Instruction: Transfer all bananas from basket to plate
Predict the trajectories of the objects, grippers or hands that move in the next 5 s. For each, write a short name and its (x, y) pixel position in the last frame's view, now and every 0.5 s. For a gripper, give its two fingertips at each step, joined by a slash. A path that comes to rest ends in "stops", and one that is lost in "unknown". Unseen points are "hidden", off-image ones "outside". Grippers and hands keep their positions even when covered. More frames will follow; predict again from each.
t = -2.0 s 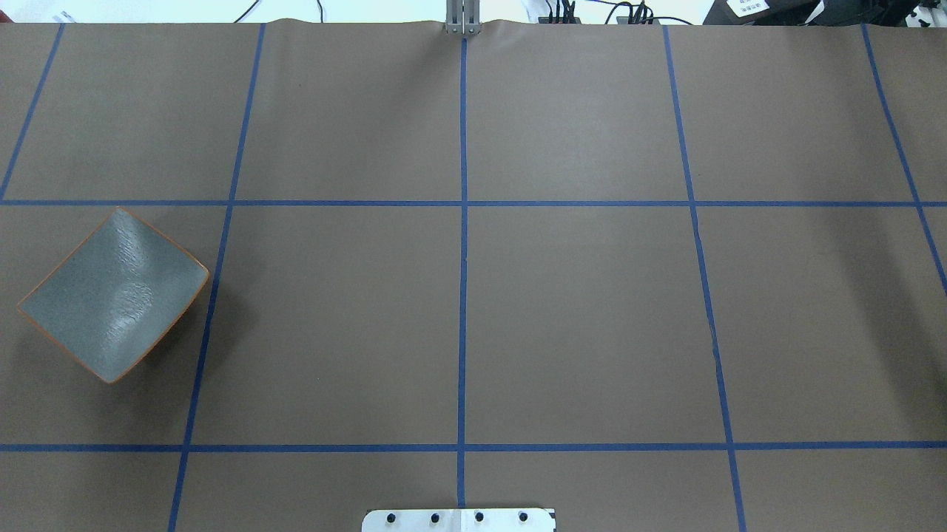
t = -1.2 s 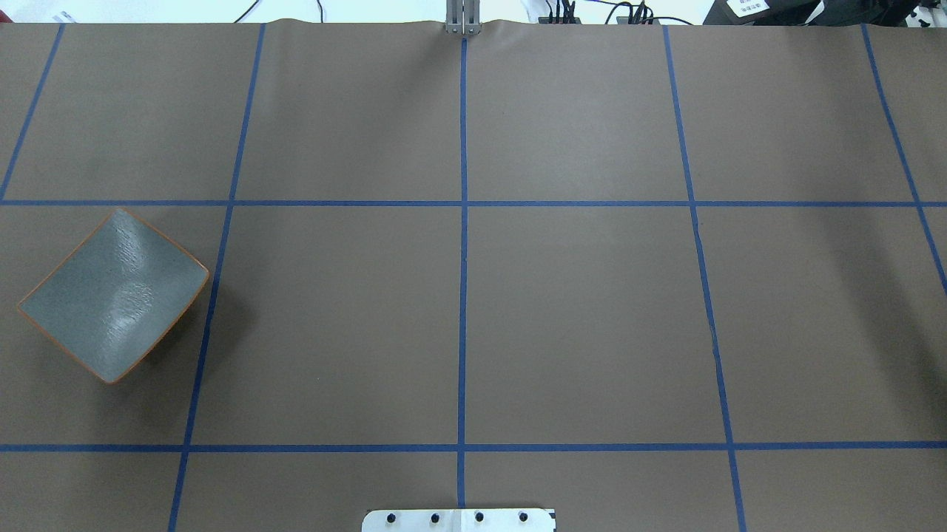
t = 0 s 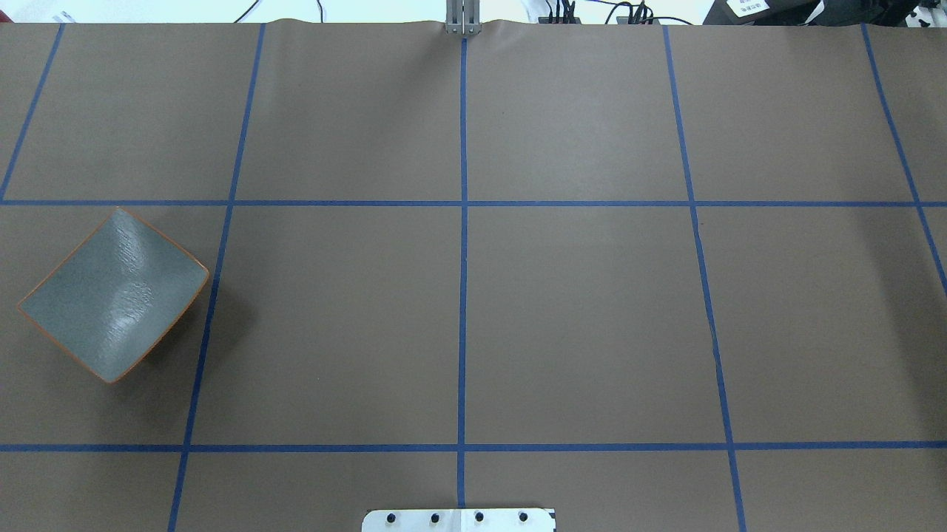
yellow banana: hidden hidden hidden hidden hidden hidden hidden hidden hidden (820, 116) (616, 139)
robot's right gripper: outside outside outside outside outside outside outside outside outside (815, 97)/(838, 99) (594, 120)/(617, 129)

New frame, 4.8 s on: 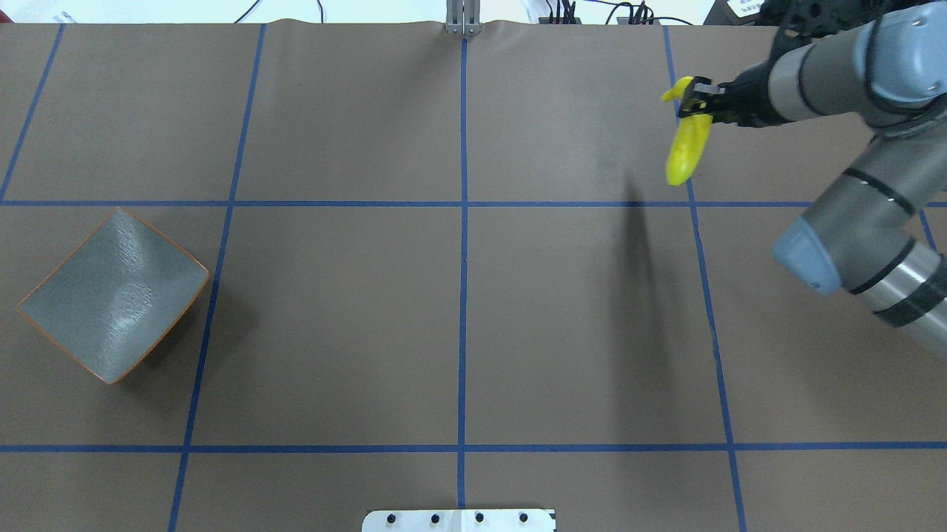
yellow banana: (688, 130) (521, 150) (389, 169) (326, 186) (293, 196) (286, 199) (289, 194) (256, 212) (170, 263) (106, 284) (85, 278)
robot's left gripper: outside (38, 92)/(80, 101) (179, 131)/(215, 129) (241, 178)/(275, 181) (273, 202)/(306, 209) (293, 207)/(308, 211) (291, 209)/(305, 213) (252, 232)/(265, 235) (166, 283)/(178, 287) (93, 310)/(106, 317) (76, 299)/(91, 306)
robot's right gripper: (684, 109)/(706, 116) (515, 123)/(537, 136) (394, 136)/(419, 152) (340, 151)/(366, 168) (308, 158)/(335, 175) (299, 161)/(328, 179) (301, 155)/(353, 185) (385, 144)/(448, 173) (523, 129)/(580, 148) (655, 107)/(713, 119) (775, 107)/(834, 109)

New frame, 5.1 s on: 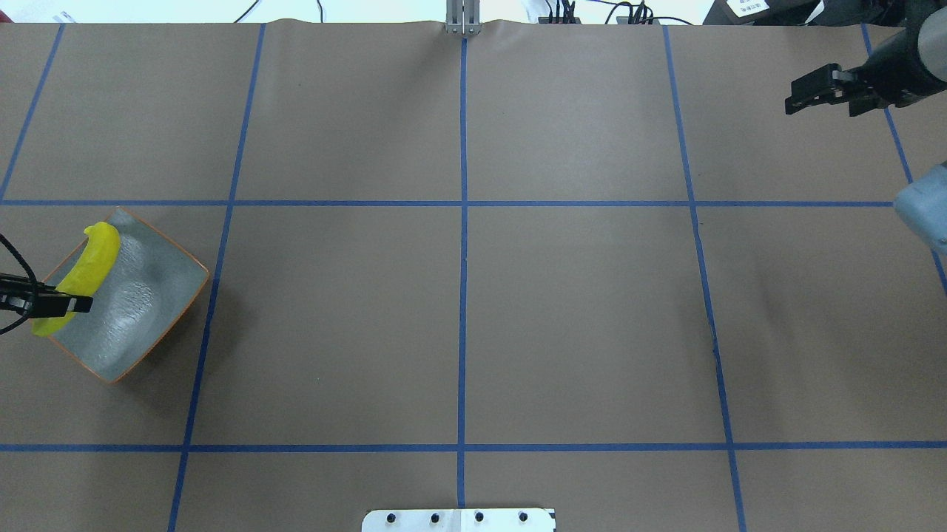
yellow banana: (84, 276) (90, 271) (128, 287) (118, 290) stops
robot's left gripper: (77, 297)/(92, 304) (83, 289)/(98, 297) (76, 285)/(100, 299) (71, 281)/(101, 299) (47, 239)/(80, 256) (64, 218)/(97, 234) (70, 213)/(103, 229) stops
robot's right gripper: (787, 108)/(847, 109) (852, 123)/(912, 118) (869, 123)/(929, 116) (876, 127)/(936, 119) outside outside outside outside outside outside outside

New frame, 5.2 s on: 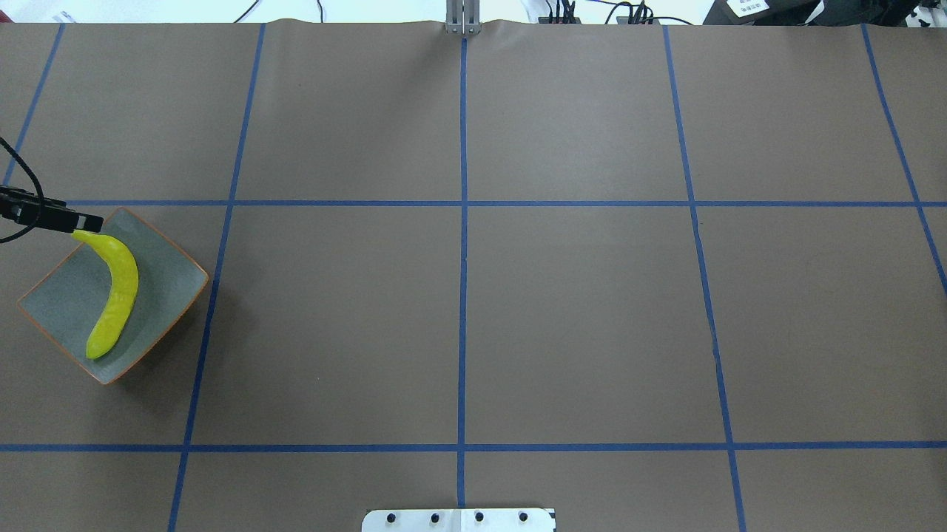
yellow banana with dark tip: hidden hidden hidden hidden hidden (858, 180) (746, 183) (562, 197) (462, 218) (391, 239) (369, 245)
robot's left gripper: (67, 210)/(101, 225) (67, 210)/(101, 226) (65, 209)/(100, 224) (63, 209)/(99, 224) (63, 210)/(99, 225) (75, 199)/(111, 213) (119, 161)/(155, 166) (189, 133)/(223, 135) (268, 166)/(299, 175) (319, 221)/(347, 237) (330, 256)/(355, 275)
robot's right gripper: outside outside outside outside outside (907, 147)/(930, 143) (731, 138)/(753, 141) (553, 152)/(576, 159) (451, 169)/(476, 176) (382, 187)/(410, 193) (367, 191)/(394, 197)

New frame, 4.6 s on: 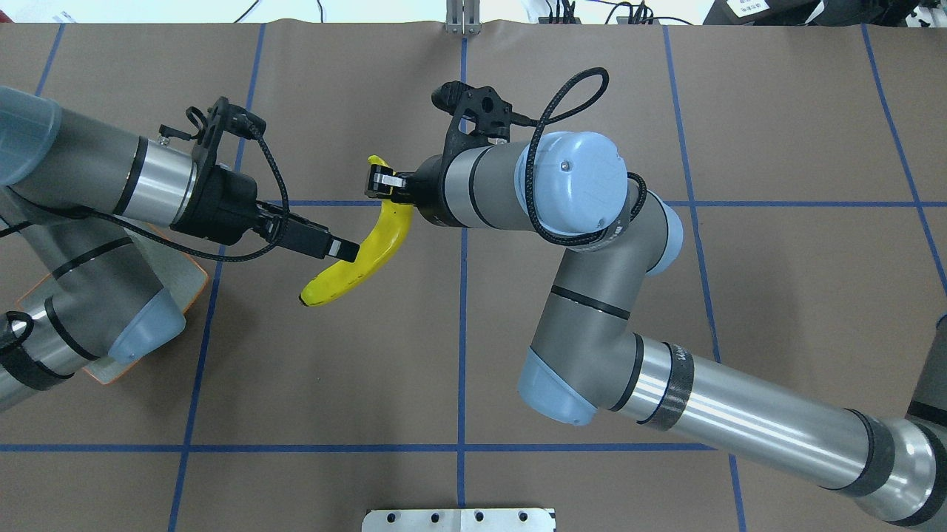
yellow banana: hidden hidden hidden hidden hidden (117, 291) (117, 291) (115, 290) (109, 288) (91, 288) (93, 291)
yellow banana with dark tip: (370, 245) (368, 245) (367, 246) (367, 248) (345, 252) (322, 256) (224, 269) (157, 282) (132, 291) (122, 300) (123, 301)
robot's left gripper: (327, 235)/(355, 252) (330, 260)/(355, 279) (339, 266)/(359, 284) (347, 278)/(358, 290) (342, 280)/(352, 292) (314, 288)/(325, 298) (207, 300)/(220, 306) (132, 309)/(149, 311) (108, 314)/(127, 315) (85, 306)/(122, 312) (64, 271)/(99, 275)
robot's right gripper: (373, 190)/(401, 197) (366, 190)/(393, 197) (365, 190)/(392, 196) (364, 189)/(391, 195) (359, 177)/(403, 188) (409, 154)/(465, 170) (517, 142)/(570, 151) (620, 134)/(671, 135) (676, 123)/(727, 122) (690, 122)/(740, 120) (732, 129)/(782, 124)

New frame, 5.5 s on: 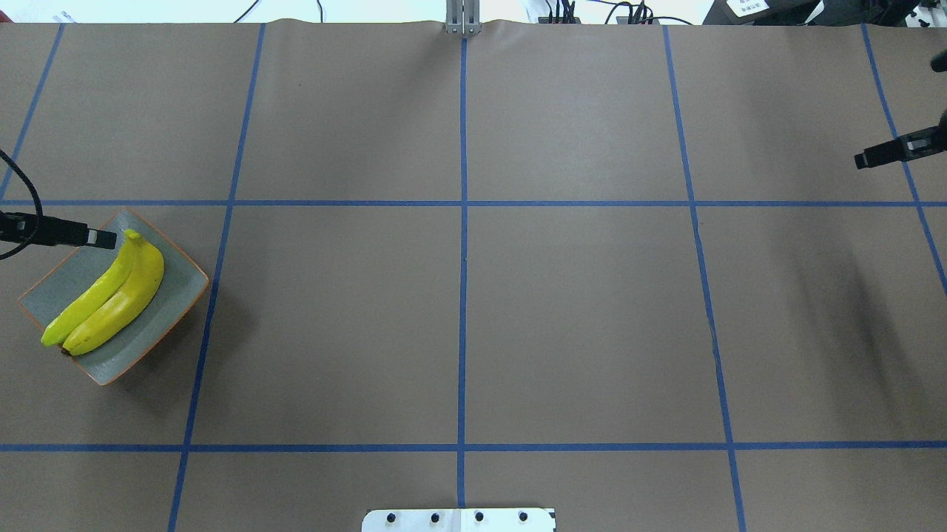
robot's left gripper: (82, 239)/(115, 242) (94, 229)/(127, 232) (101, 222)/(134, 225) stops
robot's right gripper: (859, 162)/(911, 149) outside outside outside outside outside outside outside outside outside outside

